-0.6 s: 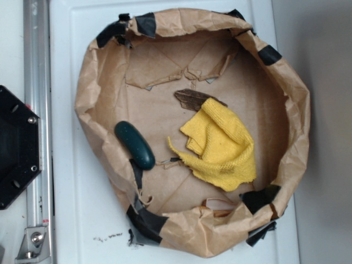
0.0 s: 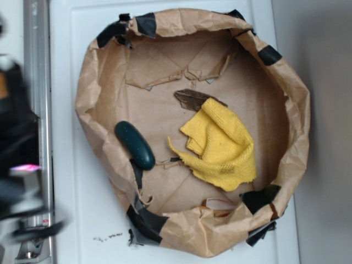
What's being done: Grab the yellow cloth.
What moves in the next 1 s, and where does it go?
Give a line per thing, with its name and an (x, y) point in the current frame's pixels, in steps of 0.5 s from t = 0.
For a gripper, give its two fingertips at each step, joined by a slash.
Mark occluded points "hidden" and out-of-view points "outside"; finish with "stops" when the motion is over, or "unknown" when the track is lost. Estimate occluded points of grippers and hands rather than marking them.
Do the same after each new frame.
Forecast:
robot gripper: outside (157, 166)/(140, 188) (223, 135)/(217, 184)

